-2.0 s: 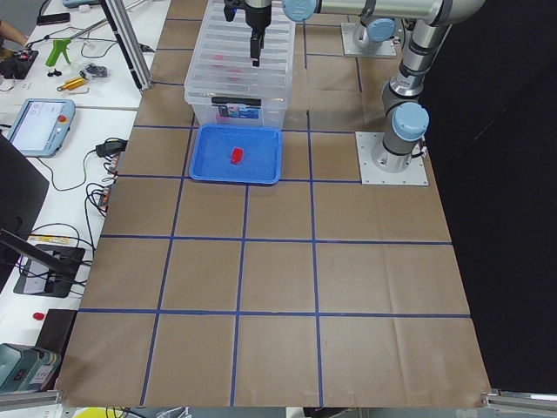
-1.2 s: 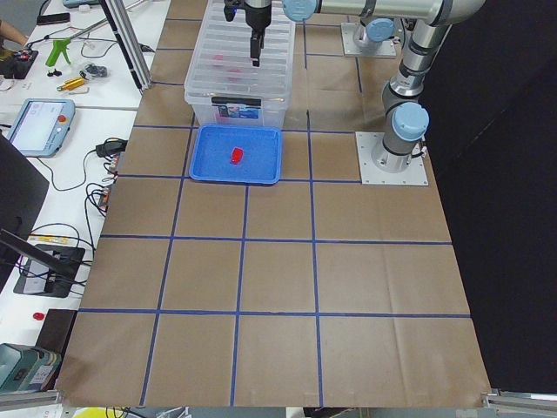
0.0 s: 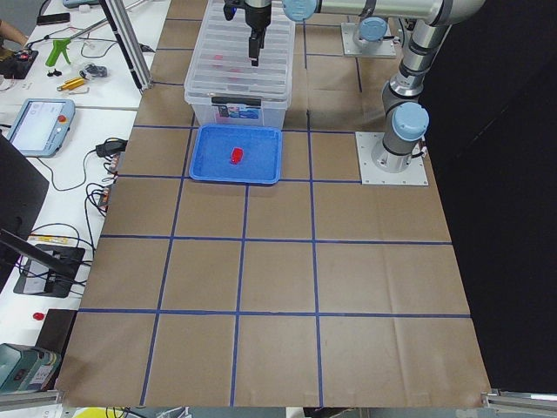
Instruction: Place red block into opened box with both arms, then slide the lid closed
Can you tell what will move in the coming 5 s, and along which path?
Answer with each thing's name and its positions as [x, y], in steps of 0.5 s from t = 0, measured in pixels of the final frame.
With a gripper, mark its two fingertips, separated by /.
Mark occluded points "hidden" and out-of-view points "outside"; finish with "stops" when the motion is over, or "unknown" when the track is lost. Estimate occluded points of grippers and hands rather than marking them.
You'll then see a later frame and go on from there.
red block: [237, 156] [237, 156] [237, 156] [237, 156] [237, 156] [237, 156] [237, 156] [236, 154] [234, 151] [232, 148] [235, 127]
clear ribbed plastic lid: [243, 41] [243, 41] [244, 35] [245, 29] [246, 23] [247, 18] [248, 13] stops
robot's left gripper: [255, 66]/[261, 50] [249, 67]/[263, 53] [240, 73]/[264, 66] [237, 83]/[264, 83] [238, 98]/[264, 99] [232, 120]/[256, 123] [228, 143]/[250, 146] [226, 153]/[247, 157] [230, 155]/[245, 158] [230, 150]/[238, 152] [232, 126]/[241, 127]
robot's right gripper: [267, 2]/outside [269, 5]/outside [265, 5]/outside outside outside outside outside outside outside outside outside

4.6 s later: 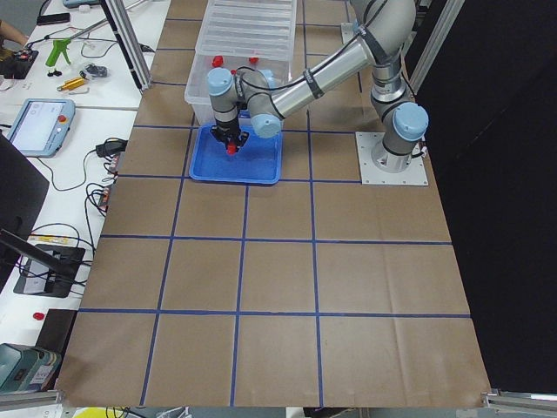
red block: [231, 147] [235, 122] [239, 97] [243, 82] [245, 92] hidden hidden hidden hidden hidden hidden
robot's left gripper: [230, 147]/[238, 149] [233, 120]/[242, 121] [238, 89]/[247, 90] [240, 82]/[248, 83] [243, 95]/[251, 95] [245, 105]/[252, 105] [245, 108]/[253, 108] [234, 100]/[254, 100] [231, 74]/[254, 73] [238, 54]/[260, 49] [241, 53]/[258, 42]

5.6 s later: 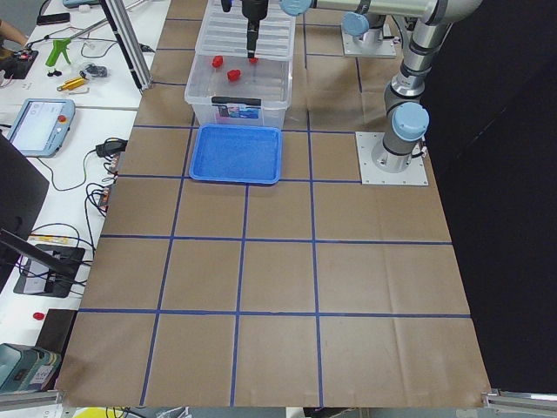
clear ribbed plastic lid: [249, 10] [248, 14] [247, 18] [246, 26] [245, 32] [244, 36] [244, 39] stops
robot's right gripper: outside outside outside outside outside outside [266, 0]/outside outside outside stops

